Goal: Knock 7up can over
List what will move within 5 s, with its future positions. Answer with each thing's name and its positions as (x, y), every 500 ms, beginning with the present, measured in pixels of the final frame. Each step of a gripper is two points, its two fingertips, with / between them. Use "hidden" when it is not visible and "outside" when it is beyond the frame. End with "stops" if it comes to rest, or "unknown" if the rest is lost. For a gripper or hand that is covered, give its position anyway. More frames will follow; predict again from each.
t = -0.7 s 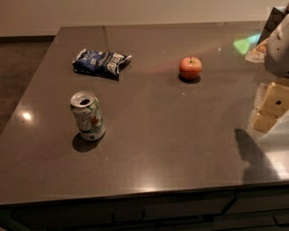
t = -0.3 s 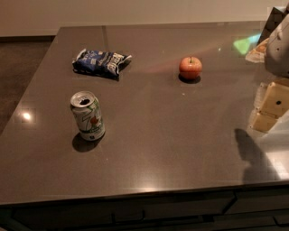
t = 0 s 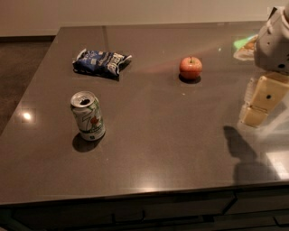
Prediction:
white and green 7up can: (88, 116) (88, 116) (88, 116) (88, 116) (88, 116) (88, 116) (88, 116) (89, 115) (90, 114) (97, 108) (114, 101)
robot gripper: (246, 129)/(235, 57) (204, 126)/(196, 60) (165, 128)/(163, 63) (135, 133)/(137, 68) (117, 139)/(121, 74) (100, 144)/(107, 80) (88, 146)/(99, 83) (82, 142)/(93, 88) (83, 130)/(90, 95) (89, 117)/(94, 95) (108, 111)/(110, 90)

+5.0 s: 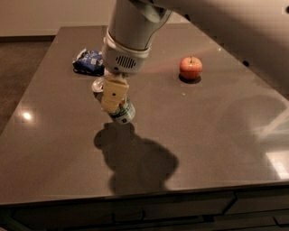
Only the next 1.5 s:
white and green 7up can: (114, 101) (125, 100) (129, 101) (129, 102)
robot gripper: (108, 111)/(110, 90) (121, 111)/(122, 90) (125, 112)/(125, 92) (125, 114)/(124, 93)

